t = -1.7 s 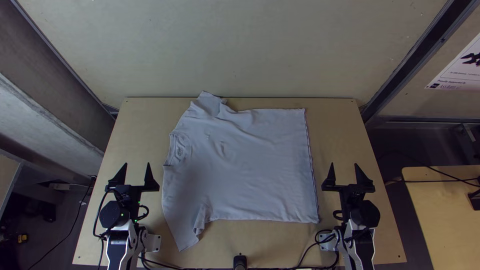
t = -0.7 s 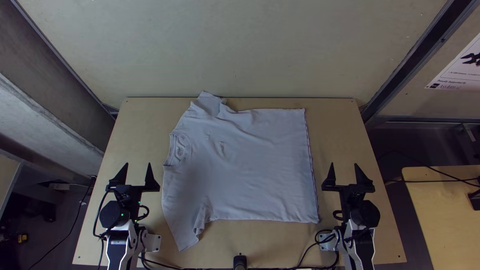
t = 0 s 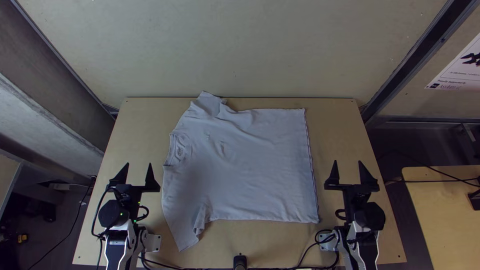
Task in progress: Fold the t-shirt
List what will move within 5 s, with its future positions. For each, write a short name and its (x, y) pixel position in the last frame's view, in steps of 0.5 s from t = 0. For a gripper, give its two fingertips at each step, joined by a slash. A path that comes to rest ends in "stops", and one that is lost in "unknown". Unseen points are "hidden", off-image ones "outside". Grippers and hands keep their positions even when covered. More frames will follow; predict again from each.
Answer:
robot's left gripper: (129, 163)/(153, 164) (122, 144)/(148, 145) (126, 103)/(153, 105) (149, 84)/(172, 87) (165, 92)/(185, 94) (174, 94)/(192, 96) (180, 99)/(197, 101) (183, 100)/(200, 101) stops
robot's right gripper: (334, 160)/(359, 160) (339, 143)/(366, 143) (341, 106)/(369, 107) (328, 87)/(353, 89) (312, 95)/(332, 99) (309, 103)/(327, 108) (306, 104)/(324, 110) (305, 105)/(323, 111) (299, 105)/(315, 111) (292, 105)/(308, 111) (291, 107)/(307, 112)

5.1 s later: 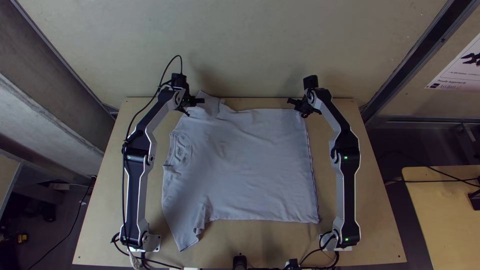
robot's left gripper: (183, 101)/(200, 101) (173, 89)/(191, 88) (179, 90)/(182, 90) (175, 100)/(175, 100) (172, 113)/(172, 113) (170, 128)/(170, 128) (165, 146)/(183, 146) (159, 144)/(177, 143) (152, 165)/(173, 164) (158, 210)/(180, 211) (161, 218)/(183, 220)
robot's right gripper: (292, 107)/(308, 112) (293, 98)/(309, 104) (295, 92)/(312, 97) (297, 99)/(315, 103) (300, 111)/(319, 115) (300, 126)/(319, 129) (301, 140)/(319, 143) (312, 137)/(332, 142) (326, 142)/(350, 149) (328, 156)/(352, 162) (327, 160)/(350, 166)

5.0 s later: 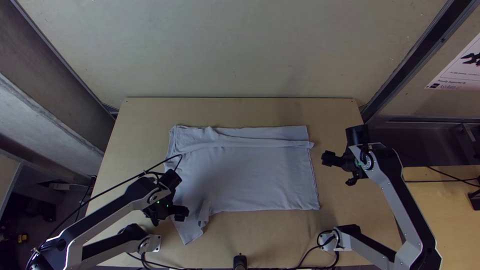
light grey t-shirt: (238, 172) (238, 172) (238, 171) (238, 171) (239, 171) (238, 168) (237, 162) (238, 155) (239, 149) stops
robot's left gripper: (161, 218)/(183, 220) (163, 218)/(185, 222) (170, 210)/(191, 214) (170, 206)/(191, 209) (169, 205)/(190, 207) (162, 199)/(183, 200) (162, 192)/(162, 192) (164, 170)/(164, 170) (167, 150)/(167, 150) (171, 139)/(171, 139) (177, 135)/(177, 135)
robot's right gripper: (327, 160)/(350, 166) (325, 165)/(348, 171) (316, 193)/(338, 196) (308, 206)/(329, 209) (302, 208)/(323, 207) (303, 198)/(324, 198) (308, 184)/(328, 187) (308, 166)/(328, 169) (305, 148)/(325, 151) (302, 138)/(321, 141) (299, 136)/(317, 139)

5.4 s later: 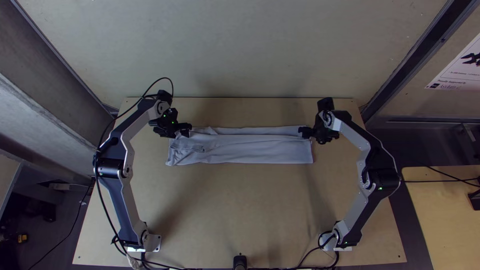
light grey t-shirt: (239, 146) (239, 146) (239, 146) (239, 146) (240, 146) (240, 146) (229, 147) (213, 148) (201, 147) (189, 145) (189, 145)
robot's left gripper: (172, 138)/(189, 136) (156, 134)/(172, 128) (154, 140)/(165, 132) (161, 145)/(169, 137) (180, 147)/(189, 141) (185, 147)/(200, 144) (178, 148)/(194, 146) (136, 147)/(155, 147) (109, 131)/(130, 137) (126, 119)/(147, 130) (159, 122)/(178, 134)
robot's right gripper: (302, 136)/(320, 139) (318, 117)/(339, 122) (327, 101)/(349, 106) (325, 101)/(347, 106) (320, 102)/(342, 106) (316, 107)/(338, 112) (310, 109)/(331, 114) (312, 107)/(333, 112) (314, 109)/(335, 114) (317, 109)/(338, 115) (320, 114)/(341, 119)

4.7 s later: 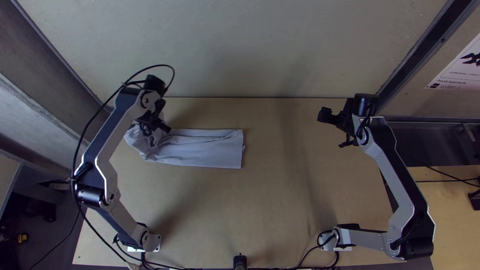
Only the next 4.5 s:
light grey t-shirt: (184, 145) (193, 145) (201, 146) (209, 147) stops
robot's left gripper: (137, 118)/(157, 131) (170, 124)/(188, 136) (194, 131)/(210, 144) (232, 140)/(250, 144) (245, 133)/(263, 132) (215, 104)/(235, 106) (134, 69)/(161, 72) (92, 104)/(123, 104) (99, 157)/(128, 158) (116, 165)/(141, 163)
robot's right gripper: (319, 110)/(340, 116) (320, 114)/(340, 120) (319, 117)/(340, 122) (312, 130)/(331, 135) (307, 137)/(327, 140) (324, 97)/(348, 98) (361, 53)/(394, 53) (396, 85)/(438, 85) (375, 155)/(411, 154) (347, 157)/(374, 158)

